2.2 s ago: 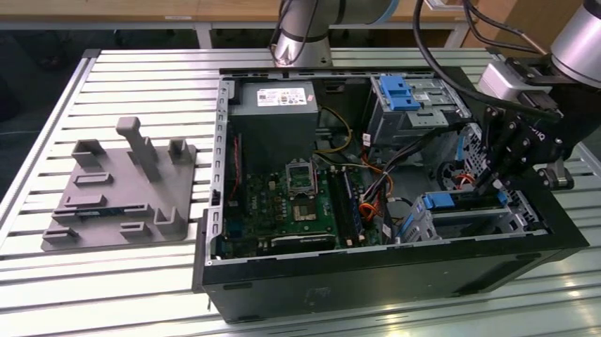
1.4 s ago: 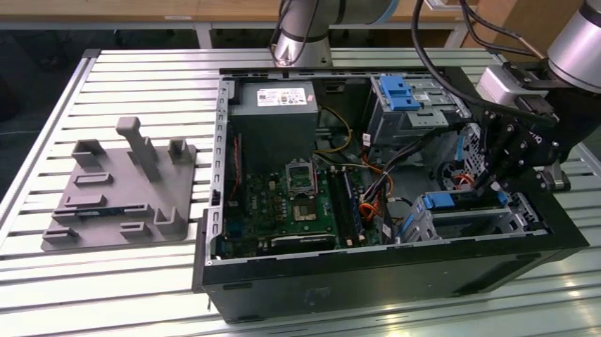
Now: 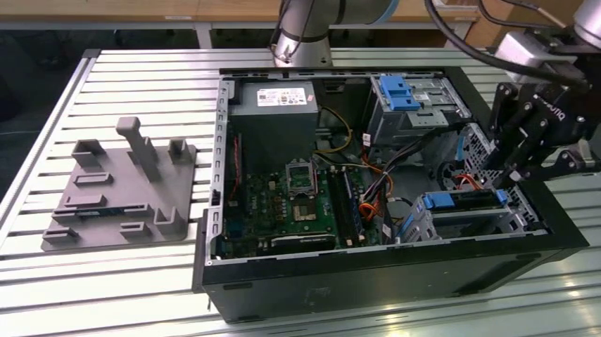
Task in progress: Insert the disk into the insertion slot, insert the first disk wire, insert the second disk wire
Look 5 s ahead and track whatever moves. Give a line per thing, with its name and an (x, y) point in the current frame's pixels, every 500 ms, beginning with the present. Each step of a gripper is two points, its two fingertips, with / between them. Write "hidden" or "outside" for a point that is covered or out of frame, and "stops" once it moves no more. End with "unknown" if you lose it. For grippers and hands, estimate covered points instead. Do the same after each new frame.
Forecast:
gripper: (489, 171)/(500, 187) (494, 164)/(506, 181) (494, 164)/(506, 181) (494, 164)/(506, 181) (493, 163)/(505, 180) (488, 155)/(499, 170) (480, 153)/(491, 168) (472, 146)/(483, 160) (468, 140)/(478, 153) (458, 142)/(468, 155) (459, 147)/(470, 160)

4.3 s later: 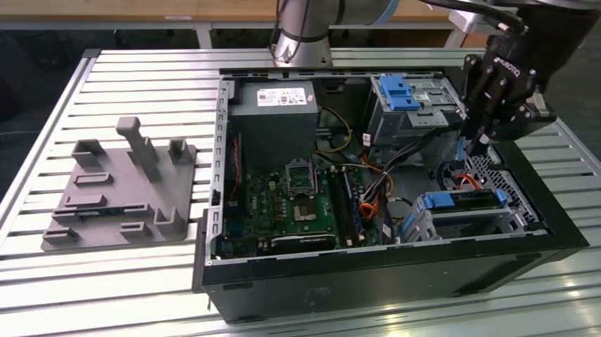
gripper: (462, 141)/(472, 154) (457, 144)/(467, 157) (458, 149)/(469, 162) (455, 149)/(466, 161) (458, 154)/(470, 165) (453, 154)/(465, 165) (455, 157)/(467, 167) (455, 158)/(467, 168) (453, 159)/(466, 169) (450, 158)/(462, 167) (448, 157)/(460, 166)

